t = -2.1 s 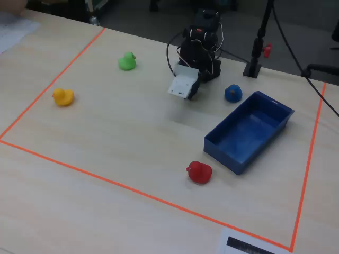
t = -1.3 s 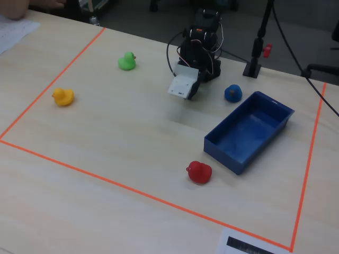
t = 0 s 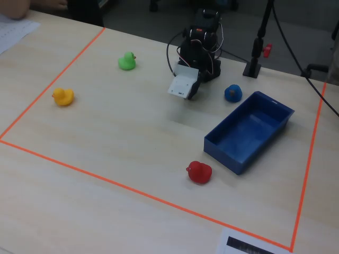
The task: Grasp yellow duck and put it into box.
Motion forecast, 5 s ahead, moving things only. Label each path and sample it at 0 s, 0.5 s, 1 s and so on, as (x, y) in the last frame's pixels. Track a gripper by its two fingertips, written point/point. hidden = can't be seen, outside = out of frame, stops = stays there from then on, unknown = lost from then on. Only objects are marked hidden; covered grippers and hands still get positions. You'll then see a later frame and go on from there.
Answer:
gripper: (186, 99)/(186, 99) (187, 99)/(187, 99) (177, 104)/(177, 104) (140, 100)/(141, 100) (109, 91)/(111, 94) (90, 78)/(91, 81) (88, 80)/(88, 83) (84, 80)/(85, 86) (75, 86)/(75, 94) (61, 85)/(60, 93) (58, 90)/(56, 99)

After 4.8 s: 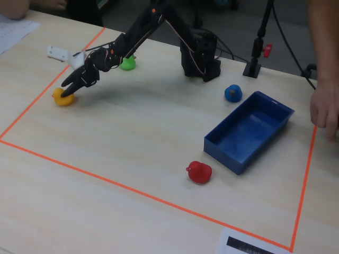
yellow rubber duck: (64, 97) (64, 97) (81, 94) (125, 88) (169, 82) (195, 79) hidden hidden (253, 127) stops
gripper: (60, 87)/(58, 96) (55, 93)/(53, 101) (58, 95)/(58, 97) (64, 87)/(64, 88) (146, 87)/(147, 88) (221, 81)/(223, 82) (245, 103)/(248, 104) (251, 123)/(255, 124) (241, 121)/(254, 125) (181, 94)/(181, 94) (189, 96)/(189, 96)

